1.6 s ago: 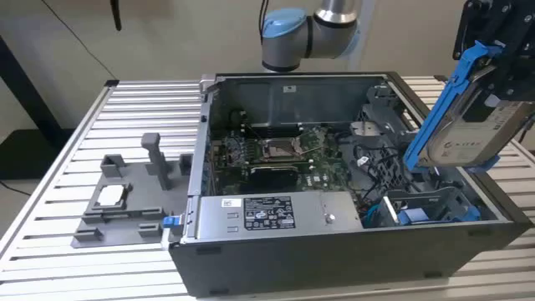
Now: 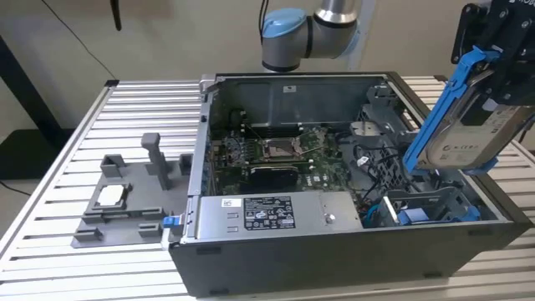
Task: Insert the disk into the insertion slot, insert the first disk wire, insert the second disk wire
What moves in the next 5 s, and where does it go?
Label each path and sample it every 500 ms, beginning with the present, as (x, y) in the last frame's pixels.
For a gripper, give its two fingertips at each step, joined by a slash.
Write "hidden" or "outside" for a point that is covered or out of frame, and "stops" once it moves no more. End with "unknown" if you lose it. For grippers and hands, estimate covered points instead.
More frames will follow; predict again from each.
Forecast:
hard disk in blue caddy: (476, 118) (473, 124) (470, 131) (466, 137) (463, 143) (460, 149) (456, 155) (454, 160) (451, 164) (448, 169) (445, 174)
gripper: (457, 110)/(469, 122) (456, 116)/(468, 129) (453, 123)/(465, 136) (449, 129)/(461, 142) (446, 135)/(457, 148) (443, 141)/(454, 154) (440, 147)/(450, 160) (437, 152)/(447, 165) (435, 155)/(445, 169) (432, 160)/(442, 173) (429, 165)/(439, 178)

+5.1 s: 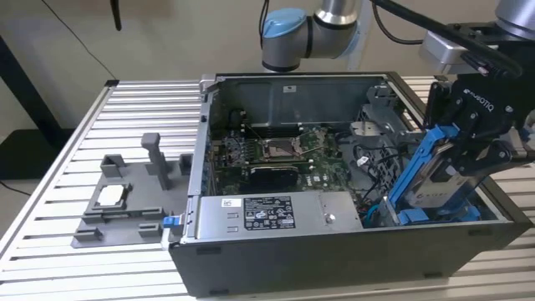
hard disk in blue caddy: (444, 175) (440, 181) (436, 188) (429, 198) (423, 207) (416, 217) (412, 222) stops
gripper: (429, 166)/(438, 179) (426, 170)/(435, 183) (425, 171)/(435, 185) (424, 168)/(437, 186) (425, 167)/(437, 185) (425, 160)/(436, 178) (427, 155)/(438, 173) (429, 150)/(440, 168) (433, 147)/(444, 165) (437, 145)/(449, 163) (440, 143)/(453, 160)

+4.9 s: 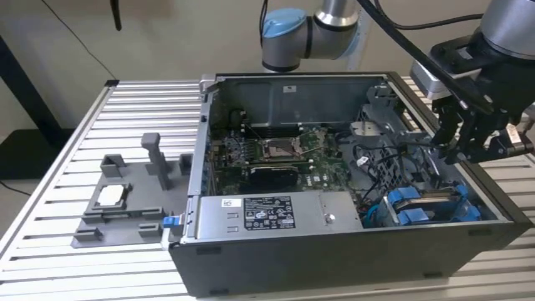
gripper: (440, 143)/(452, 161) (440, 142)/(453, 160) (439, 140)/(453, 157) (439, 139)/(453, 157) (443, 146)/(451, 154) (445, 148)/(450, 153) (448, 154)/(453, 159) (450, 159)/(455, 164) (450, 163)/(454, 169) (447, 167)/(451, 172) (448, 169)/(452, 174)

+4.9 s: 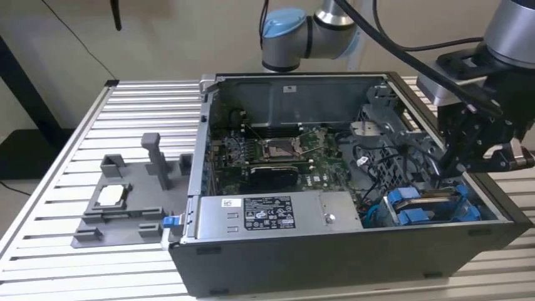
gripper: (448, 169)/(452, 174) (448, 171)/(452, 176) (445, 173)/(449, 179) (445, 177)/(448, 182) (445, 179)/(449, 184) (443, 180)/(446, 186) (444, 182)/(448, 187) (444, 183)/(447, 188) (442, 185)/(446, 190) (440, 187)/(443, 192) (437, 190)/(441, 195)

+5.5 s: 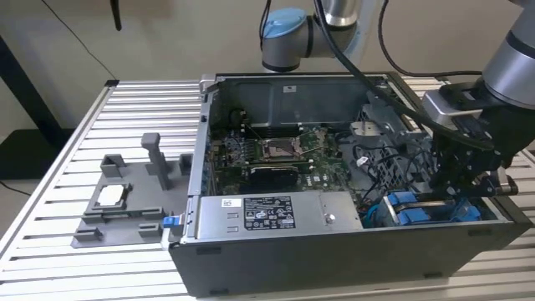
gripper: (438, 187)/(443, 194) (445, 175)/(451, 185) (452, 165)/(459, 174) (453, 162)/(460, 172) (446, 154)/(453, 163) (438, 144)/(444, 153) (431, 139)/(437, 147) (425, 138)/(430, 146) (419, 138)/(425, 146) (415, 138)/(421, 146) (409, 139)/(414, 147)

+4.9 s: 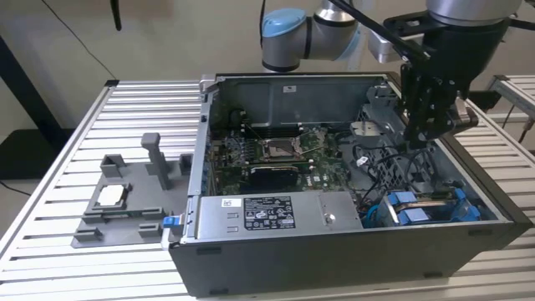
gripper: (410, 139)/(416, 147) (403, 140)/(408, 148) (397, 142)/(402, 150) (391, 146)/(394, 149) (391, 145)/(393, 149) (390, 144)/(393, 149) (386, 140)/(392, 147) (386, 140)/(392, 147) (388, 141)/(394, 148) (391, 143)/(397, 150) (391, 145)/(397, 151)

